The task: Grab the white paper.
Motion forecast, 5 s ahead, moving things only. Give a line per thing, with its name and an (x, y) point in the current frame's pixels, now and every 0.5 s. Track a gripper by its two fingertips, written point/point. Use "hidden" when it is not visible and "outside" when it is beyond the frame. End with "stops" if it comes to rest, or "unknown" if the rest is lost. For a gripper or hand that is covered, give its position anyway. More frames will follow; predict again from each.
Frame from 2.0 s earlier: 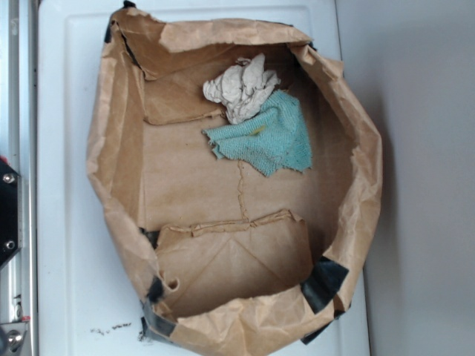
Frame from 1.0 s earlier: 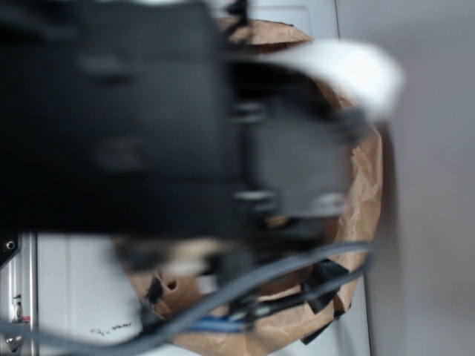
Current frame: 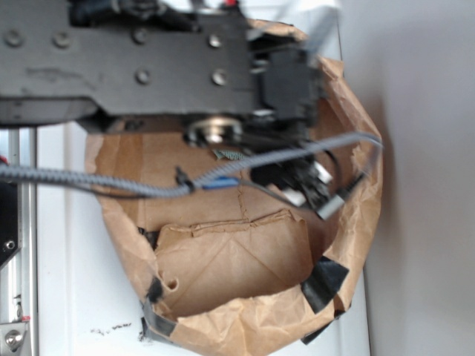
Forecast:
crumpled white paper: hidden hidden hidden (242, 88) (242, 88) (242, 88) (242, 88) (243, 88) (246, 80) hidden (248, 80)
black robot gripper: (241, 115)/(282, 182) (220, 99)/(263, 166) (217, 93)/(273, 147) (207, 88)/(277, 126) (194, 83)/(272, 115) (189, 68)/(271, 93) (200, 67)/(250, 114) (208, 67)/(249, 121) (206, 76)/(260, 123) (195, 83)/(274, 114) (219, 76)/(301, 105)

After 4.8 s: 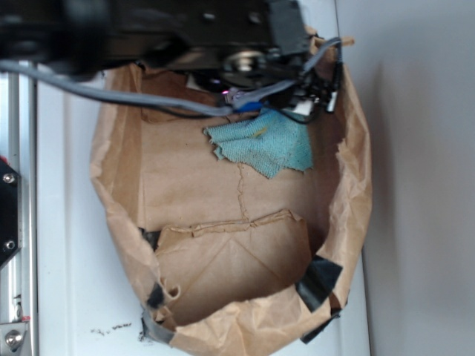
black robot gripper: (213, 76)/(295, 104) (229, 76)/(309, 106) (237, 76)/(316, 107) (225, 68)/(308, 102) (211, 60)/(297, 92) (215, 63)/(296, 92) (223, 65)/(298, 97) (225, 65)/(299, 97) (226, 65)/(298, 95) (230, 54)/(279, 104) (230, 52)/(273, 106)

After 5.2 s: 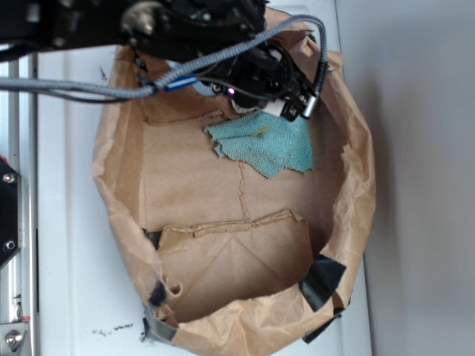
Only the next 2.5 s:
crumpled white paper: (257, 81) (260, 83) (264, 85) (267, 87) hidden (268, 90)
black robot gripper: (231, 50)/(271, 106) (234, 57)/(276, 112) (236, 63)/(280, 117) (246, 66)/(290, 120) (250, 67)/(294, 117) (244, 65)/(282, 113)

